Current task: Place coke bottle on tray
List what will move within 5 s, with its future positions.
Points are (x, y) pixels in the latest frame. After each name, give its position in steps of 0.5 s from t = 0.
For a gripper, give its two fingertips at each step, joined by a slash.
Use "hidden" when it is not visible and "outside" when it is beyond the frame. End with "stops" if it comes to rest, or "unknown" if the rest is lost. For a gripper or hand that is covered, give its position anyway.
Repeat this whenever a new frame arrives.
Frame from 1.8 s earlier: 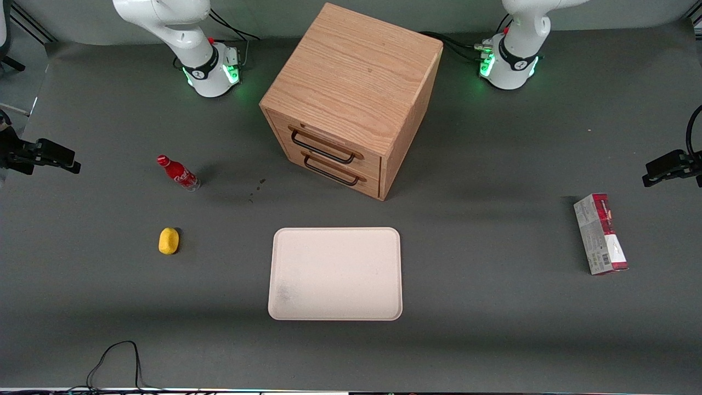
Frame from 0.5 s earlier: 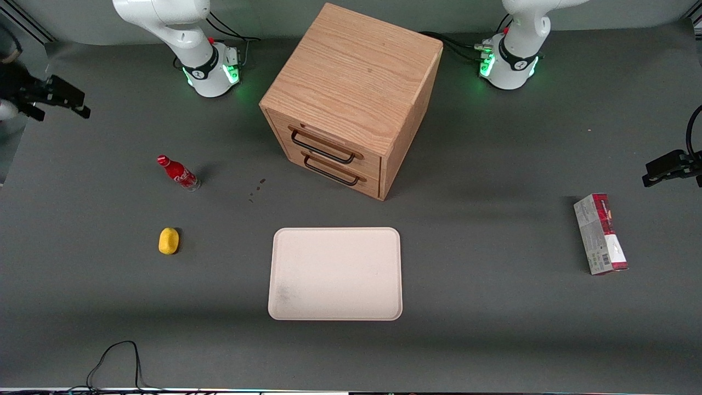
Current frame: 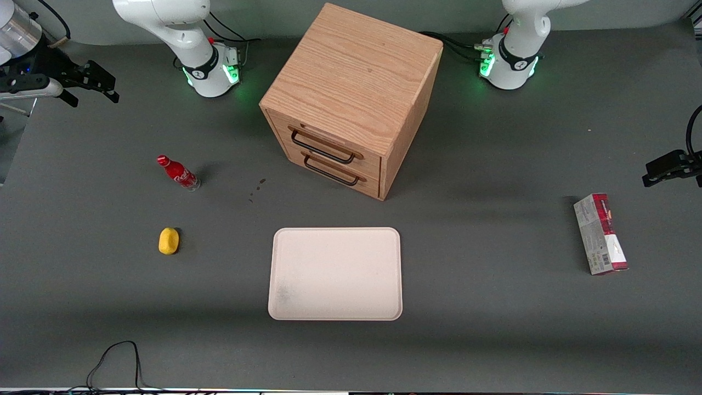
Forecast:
red coke bottle: (180, 173) (180, 173) (180, 173) (180, 173) (180, 173) (171, 169) (155, 162) (141, 157) (147, 183) (152, 208) (175, 230)
left gripper: (116, 102)/(117, 94) (145, 129)/(145, 123) (161, 147)/(161, 140) (170, 160)/(172, 152) (171, 164)/(173, 157) (160, 161)/(162, 154) (140, 153)/(142, 146) (122, 147)/(124, 141) (127, 173)/(129, 165) (131, 199)/(133, 190) (155, 222)/(158, 212)

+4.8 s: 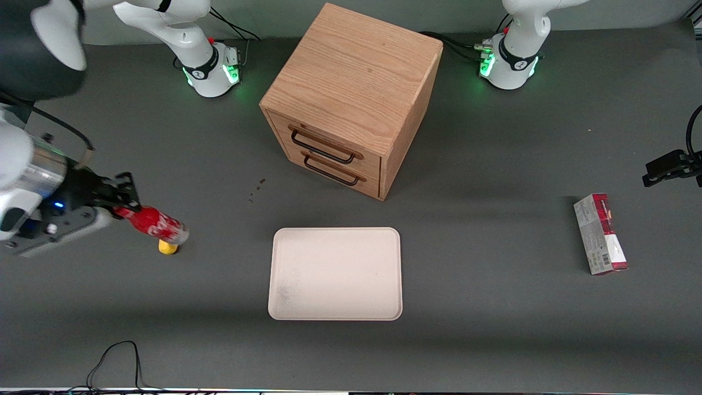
red coke bottle: (156, 224) (207, 240) (259, 257) (266, 266) (271, 276) (277, 286) stops
left gripper: (134, 215)/(136, 205) (192, 233)/(196, 224) (250, 251)/(256, 243) (259, 263)/(265, 255) (268, 276)/(273, 267) (276, 288)/(281, 278) (249, 234)/(254, 224) (177, 188)/(179, 179) (109, 167)/(110, 158) (88, 162)/(90, 154) (79, 163)/(81, 155)

